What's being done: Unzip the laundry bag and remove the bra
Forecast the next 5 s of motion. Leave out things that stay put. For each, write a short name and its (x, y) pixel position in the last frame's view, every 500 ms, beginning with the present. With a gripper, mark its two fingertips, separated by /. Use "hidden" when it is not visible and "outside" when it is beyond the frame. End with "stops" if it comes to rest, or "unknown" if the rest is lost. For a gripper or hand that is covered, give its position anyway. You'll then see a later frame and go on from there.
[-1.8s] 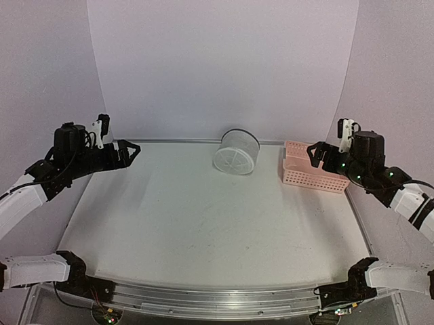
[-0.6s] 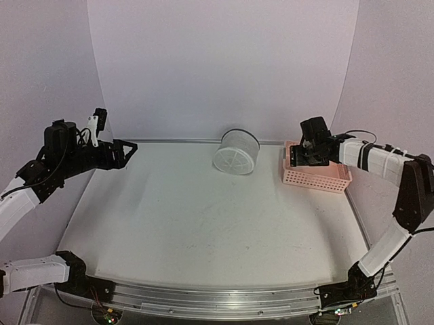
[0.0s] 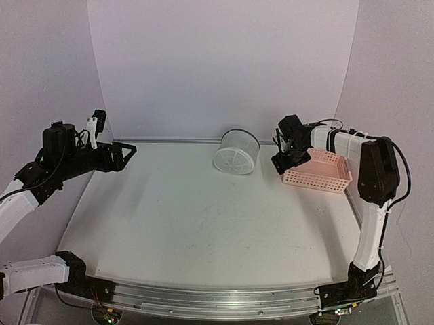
pink plastic basket: (315, 168) (315, 168) (315, 168) (316, 172) (317, 181) (310, 194) (294, 204) (289, 207) stops
robot's right gripper: (278, 170)/(297, 161) (289, 178)/(303, 167) (294, 177)/(302, 170) (294, 175)/(299, 171) (290, 175)/(292, 173) (280, 174)/(281, 173) (261, 186)/(262, 186) (253, 191)/(254, 191) (244, 183)/(257, 178) (247, 107)/(269, 105) (246, 117)/(266, 115)

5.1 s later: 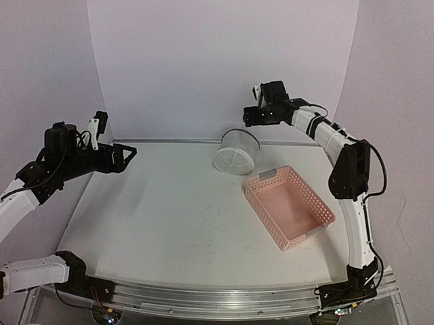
white mesh laundry bag: (237, 152) (237, 152) (237, 153) (235, 154) (226, 157) (219, 160) (210, 177) (199, 192) (185, 202) (179, 205) (178, 207)
robot's left gripper: (113, 148)/(135, 151) (113, 149)/(135, 152) (113, 149)/(135, 152) (113, 149)/(135, 152) (113, 149)/(135, 152) (113, 149)/(135, 152) (114, 151)/(136, 152) (130, 161)/(146, 153) (152, 193)/(160, 179) (163, 198)/(170, 184) (168, 197)/(170, 193)
robot's right gripper: (245, 119)/(264, 118) (239, 130)/(255, 131) (235, 133)/(250, 134) (236, 136)/(248, 137) (237, 148)/(238, 148) (230, 148)/(231, 148) (216, 157)/(217, 157) (203, 187)/(204, 186) (188, 192)/(188, 192) (183, 199)/(183, 198) (182, 202)/(182, 201)

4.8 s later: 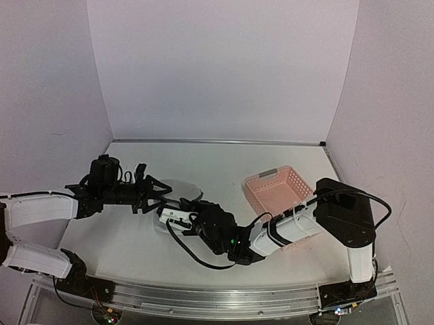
white mesh laundry bag: (178, 207) (179, 207) (182, 206) (185, 205) (185, 208) (186, 213) (188, 215) (192, 210) (193, 200) (189, 195) (184, 195)
robot's left gripper: (166, 200)/(171, 190) (170, 198)/(171, 197) (174, 201)/(174, 200) (177, 203)/(177, 202) (175, 207)/(175, 207) (174, 211)/(174, 211) (174, 213)/(174, 213) (165, 203)/(176, 202) (159, 194)/(171, 186) (162, 208)/(170, 193) (166, 206)/(170, 190)
robot's right gripper: (181, 201)/(182, 200) (180, 211)/(184, 203) (182, 229)/(191, 205) (204, 222)/(213, 198) (214, 178)/(228, 169) (205, 198)/(213, 196) (206, 199)/(206, 199) (214, 203)/(214, 203) (209, 190)/(209, 191) (199, 185)/(199, 185) (193, 186)/(194, 186)

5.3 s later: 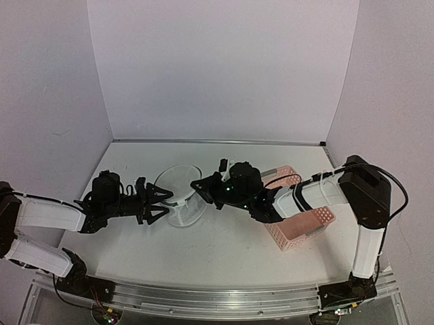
white mesh laundry bag: (182, 195) (180, 195) (179, 196) (175, 193) (175, 192) (175, 192) (174, 192) (176, 194) (186, 199) (197, 205) (205, 208)
robot's left gripper: (169, 209)/(172, 194) (172, 202)/(172, 201) (173, 199)/(173, 199) (171, 195)/(171, 195) (171, 194)/(171, 194) (171, 194)/(171, 194) (171, 194)/(171, 194) (172, 196)/(172, 195) (179, 202)/(179, 201) (186, 205)/(186, 205) (191, 207)/(191, 207)
robot's right gripper: (192, 185)/(192, 185) (190, 185)/(190, 186) (194, 194)/(199, 199) (197, 199)/(206, 201) (184, 202)/(193, 199) (184, 204)/(190, 201) (185, 202)/(186, 202) (191, 205)/(192, 204) (211, 207)/(211, 207) (227, 206)/(227, 206) (238, 211)/(238, 211)

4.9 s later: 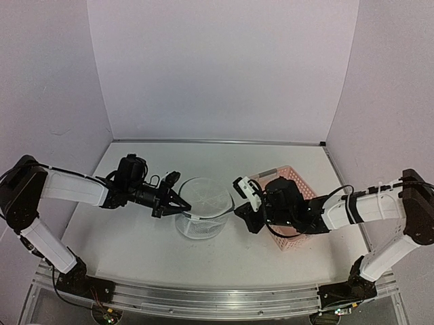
white mesh laundry bag: (204, 207) (212, 210) (213, 214) (203, 209) (195, 202) (194, 202) (196, 204) (197, 205) (200, 204) (205, 203) (210, 203)
robot's left gripper: (190, 208)/(190, 208) (191, 208)/(193, 205) (177, 202)/(189, 193) (166, 210)/(178, 199) (172, 216)/(181, 200) (179, 213)/(186, 200) (185, 207)/(185, 206) (186, 208)/(186, 208) (188, 206)/(188, 206) (186, 202)/(188, 200) (180, 184)/(186, 178)
robot's right gripper: (237, 211)/(237, 210) (242, 219)/(242, 219) (239, 225)/(239, 225) (217, 220)/(218, 220) (192, 212)/(192, 212) (184, 214)/(184, 214) (187, 218)/(187, 218) (209, 219)/(210, 219) (232, 205)/(232, 205) (229, 216)/(230, 216) (212, 227)/(212, 227)

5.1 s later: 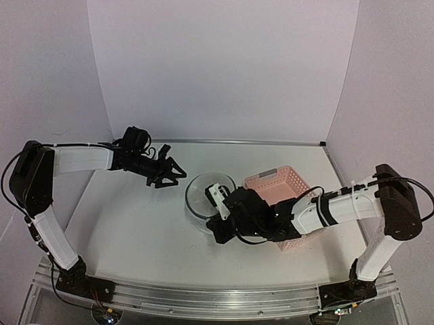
white mesh laundry bag: (210, 203) (208, 202) (208, 203) (208, 203) (210, 204) (210, 204) (207, 203) (203, 202) (198, 200) (193, 200) (192, 199)
robot's left gripper: (178, 183)/(185, 176) (164, 184)/(175, 173) (175, 210)/(185, 196) (184, 211)/(192, 199) (190, 206)/(190, 206) (191, 203)/(191, 202) (191, 198)/(191, 198) (186, 197)/(186, 197) (177, 190)/(177, 190) (169, 176)/(174, 172) (154, 172)/(165, 164)
robot's right gripper: (208, 225)/(209, 225) (192, 216)/(192, 216) (187, 214)/(187, 214) (187, 215)/(188, 215) (193, 222)/(193, 222) (207, 221)/(207, 221) (228, 213)/(228, 213) (234, 206)/(235, 206) (220, 220)/(220, 219) (196, 223)/(196, 223) (182, 215)/(182, 215)

